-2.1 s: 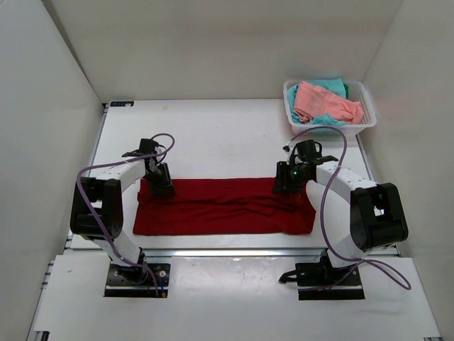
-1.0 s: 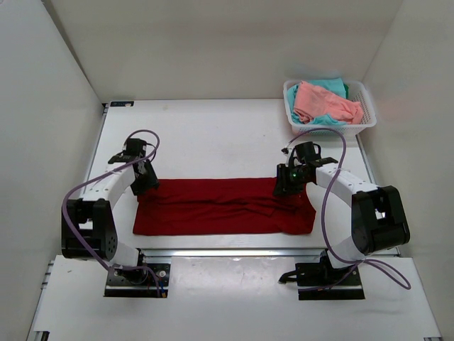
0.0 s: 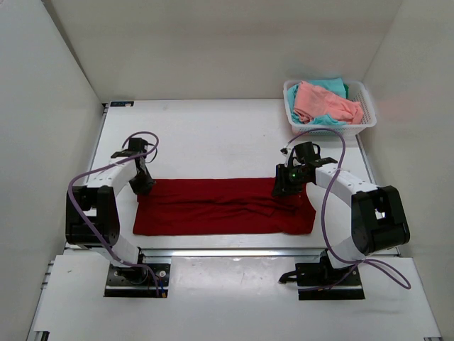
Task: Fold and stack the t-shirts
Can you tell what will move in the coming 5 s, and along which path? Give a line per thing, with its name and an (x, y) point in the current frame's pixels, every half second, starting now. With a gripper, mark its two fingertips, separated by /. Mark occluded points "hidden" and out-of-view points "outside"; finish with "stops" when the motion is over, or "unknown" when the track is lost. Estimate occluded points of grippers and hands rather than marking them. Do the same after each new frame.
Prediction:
robot's left gripper: (146, 194)/(146, 194) (141, 195)/(149, 191) (146, 195)/(146, 195) (144, 192)/(144, 192) (144, 206)/(144, 206) (143, 209)/(143, 209) (143, 209)/(143, 209) (143, 209)/(143, 209) (143, 209)/(143, 209) stops
robot's right gripper: (272, 195)/(278, 195) (272, 194)/(278, 194) (272, 196)/(278, 196) (272, 196)/(278, 196) (273, 193)/(279, 193) (274, 189)/(282, 189) (277, 188)/(280, 188) (278, 186)/(287, 186) (281, 194)/(284, 194) (283, 193)/(284, 192) (286, 214)/(287, 214)

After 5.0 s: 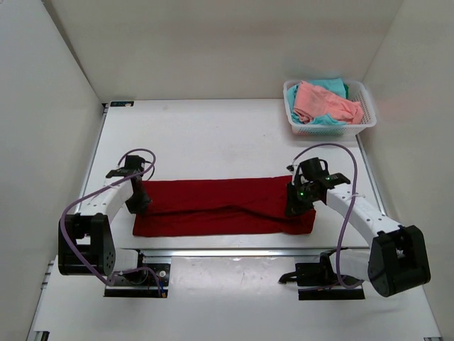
dark red t-shirt: (223, 207) (223, 207) (222, 206) (211, 194) (202, 187) (203, 181) (204, 165) (204, 162) (204, 169) (210, 172) (212, 173)
robot's left gripper: (141, 212)/(141, 212) (135, 215)/(144, 211) (157, 201)/(163, 198) (176, 215)/(179, 214) (202, 204)/(204, 204) (197, 175)/(199, 174) (208, 134)/(209, 133) (209, 136)/(211, 135) (203, 144)/(208, 140) (190, 151)/(195, 147) (177, 220)/(187, 216)
robot's right gripper: (286, 214)/(287, 214) (290, 223)/(293, 224) (279, 215)/(283, 215) (239, 154)/(242, 155) (234, 133)/(240, 132) (220, 205)/(223, 204) (226, 225)/(229, 224) (226, 202)/(229, 201) (214, 222)/(216, 221) (229, 223)/(231, 222) (241, 212)/(249, 210)

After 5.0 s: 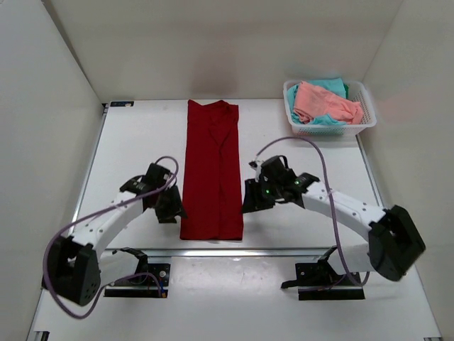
dark red t-shirt: (212, 173) (212, 173) (212, 176) (212, 179) (213, 164) (213, 157) (214, 156) (214, 156) (214, 156) (215, 166) (217, 183)
robot's left gripper: (177, 220)/(187, 216) (175, 236)/(186, 230) (184, 234)/(184, 234) (182, 237)/(182, 237) (184, 177)/(184, 177) (181, 155)/(188, 149) (174, 188)/(183, 182) (179, 195)/(187, 189) (182, 201)/(190, 194) (186, 199)/(186, 199) (182, 232)/(182, 232)
robot's right gripper: (241, 212)/(249, 211) (242, 232)/(252, 234) (239, 240)/(240, 240) (242, 237)/(244, 238) (240, 177)/(242, 177) (241, 155)/(245, 157) (245, 177)/(253, 180) (237, 195)/(245, 199) (233, 196)/(241, 200) (236, 203)/(238, 203) (247, 235)/(249, 236)

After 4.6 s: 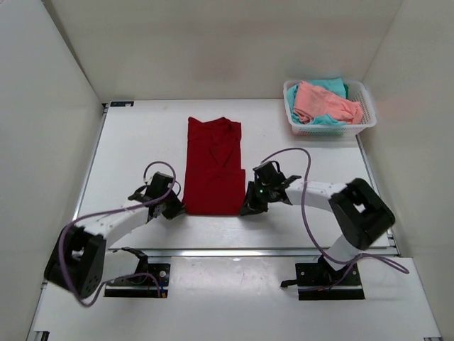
dark red t-shirt: (215, 169) (218, 189) (218, 172) (216, 164) (216, 158) (216, 158) (197, 153) (150, 143) (139, 132) (132, 122) (133, 120)
robot's left gripper: (185, 210)/(185, 210) (183, 228)/(183, 228) (187, 176)/(187, 176) (186, 129)/(191, 124) (176, 157)/(186, 149) (190, 160)/(203, 156) (193, 157)/(193, 157) (130, 147)/(130, 147) (126, 134)/(126, 133) (112, 126)/(112, 126) (107, 129)/(122, 119)
robot's right gripper: (239, 213)/(241, 214) (251, 231)/(253, 231) (246, 174)/(248, 174) (242, 126)/(247, 129) (254, 125)/(262, 127) (277, 126)/(285, 129) (298, 104)/(305, 108) (291, 124)/(298, 127) (280, 146)/(284, 148) (273, 151)/(276, 153) (271, 154)/(274, 156)

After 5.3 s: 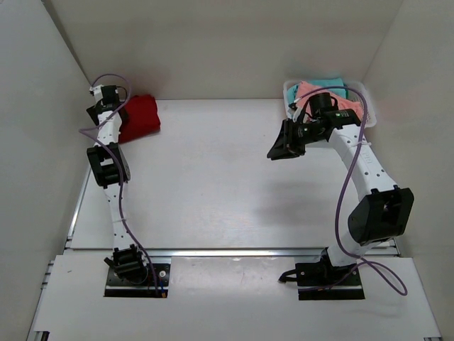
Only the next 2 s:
dark red t-shirt: (133, 119) (133, 119) (135, 119) (131, 121) (124, 122)
robot's left gripper: (101, 127)/(117, 119) (120, 114)/(137, 106) (146, 120)/(160, 114) (141, 123)/(157, 118) (128, 125)/(146, 122)

